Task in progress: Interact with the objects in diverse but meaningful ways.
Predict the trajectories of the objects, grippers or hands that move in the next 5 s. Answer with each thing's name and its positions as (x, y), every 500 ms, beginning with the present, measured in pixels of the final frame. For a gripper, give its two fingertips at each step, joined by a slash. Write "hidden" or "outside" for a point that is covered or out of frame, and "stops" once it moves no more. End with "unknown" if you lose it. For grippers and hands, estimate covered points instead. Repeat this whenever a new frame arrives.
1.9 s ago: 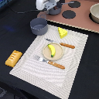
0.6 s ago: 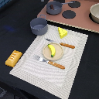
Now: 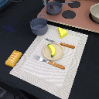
gray pot with loop handles: (39, 26) (39, 26) (39, 26) (39, 26) (39, 26) (39, 26) (39, 26) (39, 26) (39, 26) (39, 26) (38, 29)
gripper: (46, 2)/outside (50, 5)/outside (46, 14)/(57, 10) (42, 21)/(54, 17) (42, 20)/(53, 17) (41, 24)/(52, 21) (40, 27)/(51, 25) (40, 28)/(51, 25) (41, 27)/(51, 25) (45, 26)/(48, 26) (46, 26)/(46, 26)

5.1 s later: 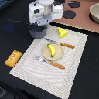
gray pot with loop handles: (37, 29) (41, 27) (47, 17) (52, 15) (57, 13) (62, 11) (64, 11) (65, 11) (66, 11) (68, 10) (69, 8)
gripper: (46, 26)/(46, 26) (50, 23)/(50, 23) (56, 12)/(56, 12) (64, 3)/(64, 3) (69, 3)/(69, 3) (71, 4)/(71, 4) (72, 3)/(72, 3) (74, 2)/(74, 2) (72, 4)/(72, 4) (73, 3)/(73, 3) (75, 0)/(75, 0)

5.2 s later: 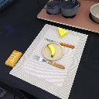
gray pot with loop handles: (69, 8) (70, 10) (71, 11) (71, 11) (71, 11) (71, 11) (71, 11) (71, 11) (71, 11) (71, 11) hidden
gripper: (75, 0)/(75, 0) (77, 3)/(77, 3) (76, 7)/(78, 6) (77, 4)/outside outside outside (81, 2)/outside (79, 11)/(90, 6) (72, 20)/(84, 16) (65, 25)/(76, 22) (59, 28)/(69, 25)

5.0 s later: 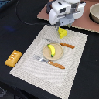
yellow cheese wedge: (62, 33) (62, 33) (62, 33) (62, 33) (62, 33) (68, 26) (72, 16) (73, 8) (73, 4) (72, 1) (72, 0)
gripper: (59, 28)/(69, 25) (56, 31)/(67, 28) (57, 32)/(67, 29) (57, 33)/(66, 30) (59, 33)/(64, 31) (65, 27)/(70, 26) (68, 15)/(73, 13) (69, 7)/(74, 5) (69, 3)/(73, 1) outside outside

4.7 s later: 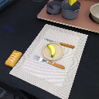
yellow cheese wedge: (72, 0) (72, 0) (72, 0) (72, 1) (72, 3) (73, 6) (72, 9) (70, 12) stops
gripper: outside outside outside (69, 0)/outside (70, 2)/outside (71, 3)/(75, 1) (70, 3)/(77, 1) (69, 3)/outside outside outside (62, 5)/(76, 4)

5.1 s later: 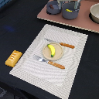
gripper: (61, 7)/(75, 7) (53, 19)/(67, 20) (45, 29)/(58, 32) (36, 34)/(49, 40) (30, 39)/(42, 45) (23, 42)/(35, 49) (15, 45)/(27, 53) (11, 46)/(23, 55) (11, 47)/(22, 56) (9, 47)/(20, 56) (8, 48)/(18, 57)

